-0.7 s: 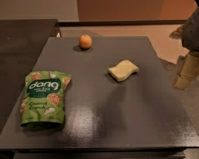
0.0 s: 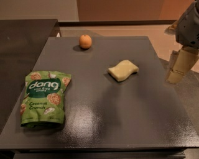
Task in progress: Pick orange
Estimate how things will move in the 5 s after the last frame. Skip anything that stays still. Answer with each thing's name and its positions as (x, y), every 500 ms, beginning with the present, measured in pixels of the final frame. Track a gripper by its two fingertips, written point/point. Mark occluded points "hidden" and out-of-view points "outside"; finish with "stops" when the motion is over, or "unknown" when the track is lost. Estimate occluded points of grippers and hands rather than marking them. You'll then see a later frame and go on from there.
robot gripper: (170, 82)/(166, 32) (153, 73)/(154, 26) (136, 63)/(143, 21) (125, 54)/(134, 17) (114, 49)/(126, 17) (102, 48)/(115, 19) (93, 48)/(107, 21) (89, 47)/(103, 22) (86, 47)/(99, 24) (84, 48)/(97, 25) (82, 50)/(95, 27)

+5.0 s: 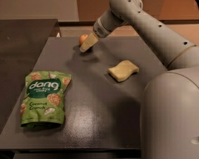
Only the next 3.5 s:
orange: (85, 42) (85, 42) (86, 41) (87, 40) (88, 39) (90, 32) (92, 25) (94, 20)
robot gripper: (82, 50)/(95, 27) (80, 51)/(92, 28) (81, 49)/(91, 30) (83, 46)/(90, 32) (85, 43)/(88, 34) (87, 38)/(91, 28) (89, 32)/(93, 21) (91, 28)/(95, 17)

